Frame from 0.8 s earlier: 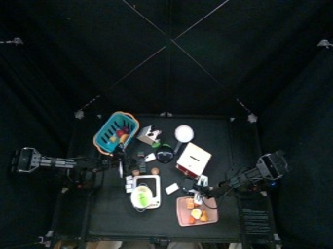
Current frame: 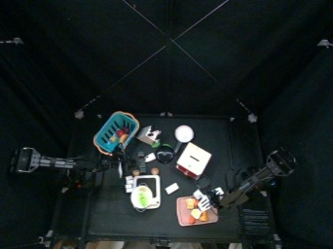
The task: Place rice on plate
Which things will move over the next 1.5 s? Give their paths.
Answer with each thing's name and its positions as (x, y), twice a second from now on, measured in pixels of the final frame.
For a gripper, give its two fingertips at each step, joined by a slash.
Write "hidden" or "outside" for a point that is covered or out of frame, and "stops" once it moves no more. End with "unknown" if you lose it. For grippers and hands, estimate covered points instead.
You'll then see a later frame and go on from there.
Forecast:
right gripper: (194, 202)/(197, 195) (199, 212)/(202, 201) (200, 216)/(202, 204) (198, 217)/(201, 204)

